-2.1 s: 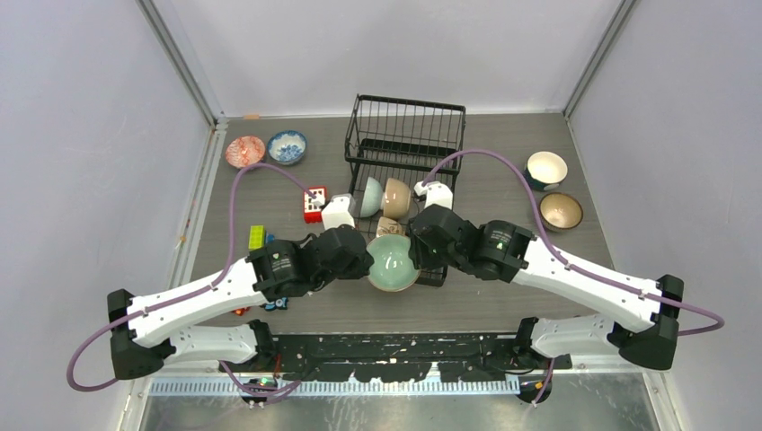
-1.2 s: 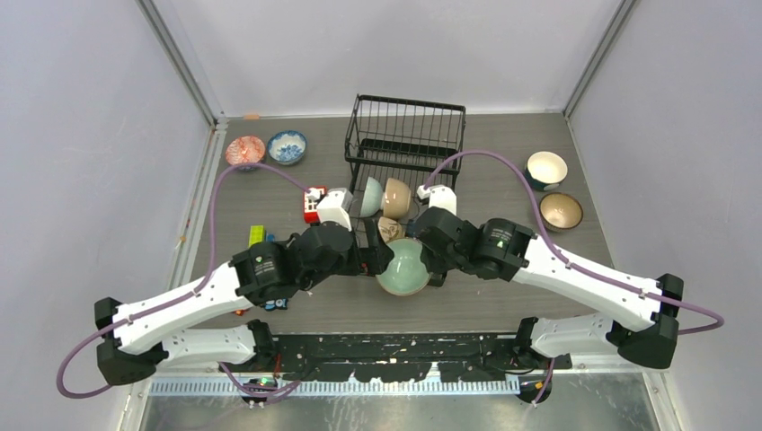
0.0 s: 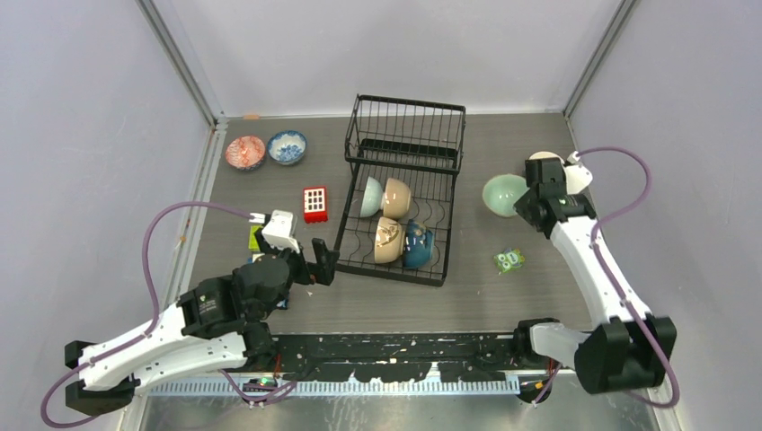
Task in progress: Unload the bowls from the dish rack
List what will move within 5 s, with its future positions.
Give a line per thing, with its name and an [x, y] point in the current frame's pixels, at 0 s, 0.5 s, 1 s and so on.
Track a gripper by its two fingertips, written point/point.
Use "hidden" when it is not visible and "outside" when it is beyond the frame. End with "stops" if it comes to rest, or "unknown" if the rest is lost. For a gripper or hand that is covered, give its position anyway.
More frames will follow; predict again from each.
large mint green bowl: [505, 195] [501, 183] [498, 167] [496, 160] stops
robot's left gripper: [301, 243]/[339, 251] [303, 243]/[341, 251] [307, 243]/[345, 251] [306, 244]/[344, 251] [307, 244]/[345, 251] [308, 244]/[346, 251] [320, 246]/[357, 256] [340, 246]/[375, 254] [366, 236]/[389, 232] [370, 231]/[384, 225] [380, 235]/[388, 230]
robot's right gripper: [527, 210]/[529, 212] [519, 199]/[520, 201] [514, 180]/[515, 181] [508, 176]/[509, 178] [505, 170]/[509, 177] [500, 162]/[515, 183] [513, 133]/[536, 161] [472, 206]/[501, 219] [451, 245]/[476, 256] [448, 242]/[470, 252] [446, 238]/[466, 249]

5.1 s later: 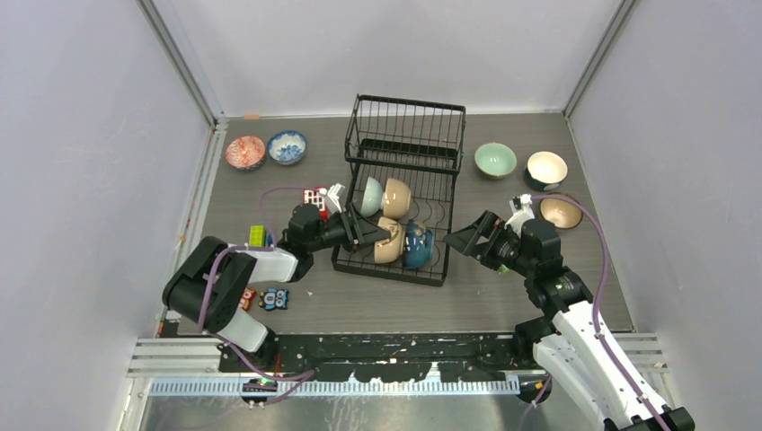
patterned beige bowl with cream interior: [388, 239] [388, 239] [388, 239] [388, 240] [387, 240] [388, 234] [380, 229] [365, 236] [360, 261] [360, 283] [365, 299]
robot's left gripper: [383, 237]/[389, 232] [387, 238]/[390, 234] [390, 236]/[391, 234] [390, 233]/[390, 233] [390, 233]/[390, 232] [390, 223]/[390, 223] [384, 228]/[385, 228] [360, 241]/[361, 241] [353, 283]/[354, 285] [369, 305]/[370, 307] [361, 324]/[361, 326]
robot's right gripper: [445, 238]/[465, 248] [445, 238]/[465, 249] [445, 238]/[465, 249] [445, 239]/[465, 250] [445, 239]/[465, 250] [446, 239]/[465, 250] [446, 239]/[466, 250] [450, 219]/[470, 231] [438, 230]/[465, 227] [409, 246]/[438, 231] [390, 266]/[415, 244]

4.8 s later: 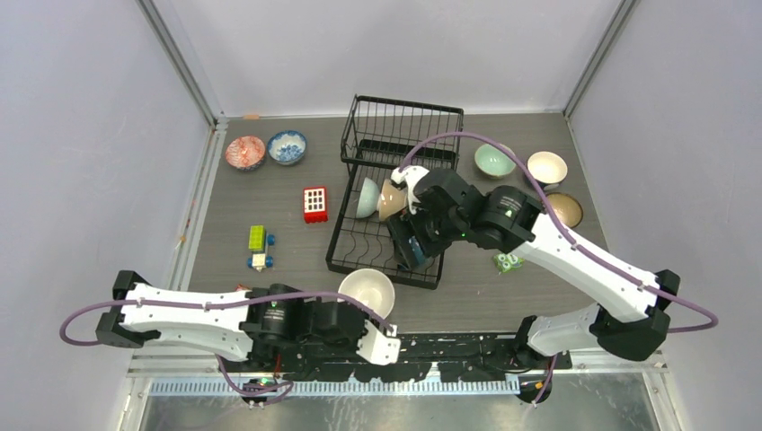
patterned beige bowl with cream interior: [366, 295] [364, 305] [363, 306] [362, 306] [362, 306] [362, 306] [365, 303] [369, 301] [376, 296] [388, 289] [384, 283]
robot's left gripper: [365, 321]/[365, 323] [361, 329]/[360, 331] [360, 332]/[359, 334] [360, 333]/[359, 335] [359, 333]/[359, 335] [359, 333]/[359, 335] [358, 333]/[357, 335] [361, 294]/[357, 341] [358, 283]/[371, 331] [344, 263]/[380, 278] [334, 268]/[373, 271]
robot's right gripper: [396, 259]/[424, 239] [382, 280]/[404, 258] [379, 284]/[397, 267] [374, 288]/[386, 276] [372, 293]/[384, 281] [373, 293]/[381, 285] [376, 292]/[379, 289] [378, 290]/[381, 287] [395, 277]/[398, 275] [406, 275]/[409, 272] [402, 271]/[406, 269]

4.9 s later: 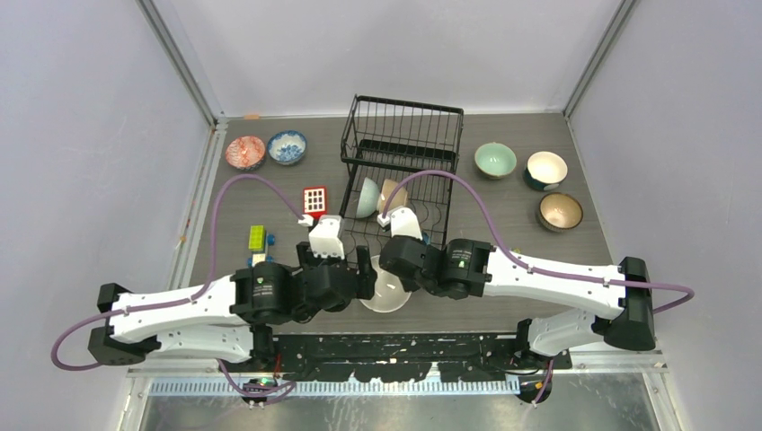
patterned beige bowl with cream interior: [385, 283] [381, 278] [379, 273] [378, 268] [376, 267] [375, 267] [375, 267] [375, 268] [371, 266] [347, 251] [295, 204]
robot's left gripper: [336, 268]/[375, 272] [335, 268]/[370, 269] [338, 271]/[366, 270] [339, 268]/[361, 268] [339, 263]/[356, 260] [346, 260]/[355, 259] [350, 260]/[358, 259] [351, 265]/[355, 264] [350, 265]/[354, 265] [327, 249]/[331, 249] [273, 218]/[276, 215]
robot's right gripper: [402, 271]/[406, 269] [400, 268]/[404, 266] [398, 262]/[402, 261] [397, 262]/[401, 261] [397, 262]/[401, 261] [396, 261]/[400, 260] [396, 262]/[400, 261] [395, 263]/[399, 262] [384, 264]/[400, 260] [383, 254]/[421, 243] [410, 262]/[445, 250]

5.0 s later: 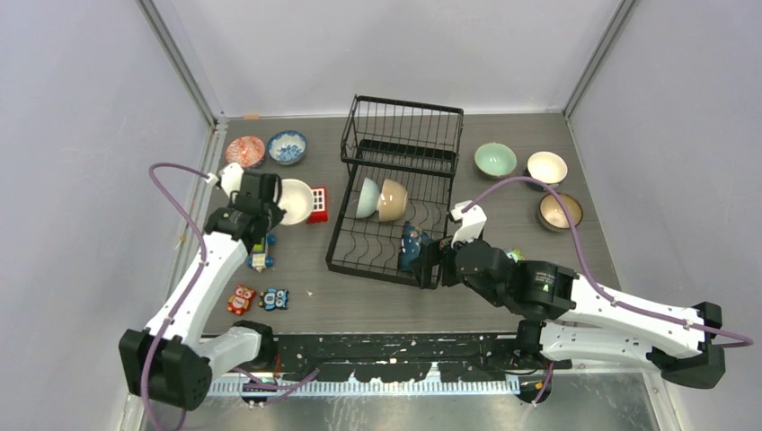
patterned beige bowl with cream interior: [292, 201] [249, 187] [240, 189] stops
robot's left gripper: [269, 216]/[272, 213] [230, 206]/[232, 203] [224, 211]/[225, 208] [225, 212]/[227, 209] [226, 212]/[228, 210] [219, 216]/[232, 198] [216, 191]/[238, 162] [278, 198]/[316, 191] [295, 232]/[332, 229] [319, 246]/[350, 239] [342, 245]/[372, 243]
robot's right gripper: [410, 263]/[445, 251] [413, 273]/[444, 260] [413, 272]/[444, 260] [413, 271]/[444, 259] [411, 271]/[443, 259] [412, 272]/[443, 260] [416, 267]/[448, 256] [419, 247]/[456, 238] [423, 234]/[461, 232] [428, 237]/[465, 240] [431, 233]/[465, 239]

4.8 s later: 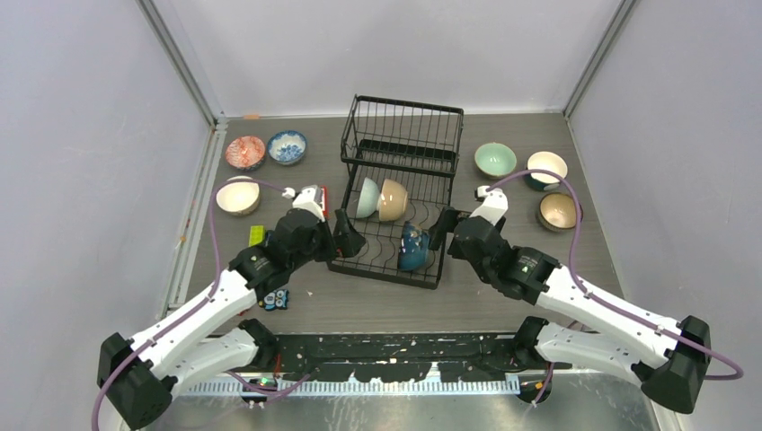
robot's left gripper: [331, 243]/[363, 239] [365, 242]/[392, 245] [391, 251]/[411, 255] [401, 244]/[417, 246] [409, 245]/[419, 244] [413, 247]/[419, 246] [418, 245]/[420, 244] stops
robot's right gripper: [432, 230]/[467, 236] [429, 237]/[463, 243] [443, 239]/[472, 246] [445, 242]/[470, 251] [446, 243]/[467, 251] [445, 243]/[464, 252] [444, 246]/[461, 253] [442, 248]/[455, 254] [439, 248]/[460, 257] [446, 240]/[475, 251] [453, 237]/[482, 247]

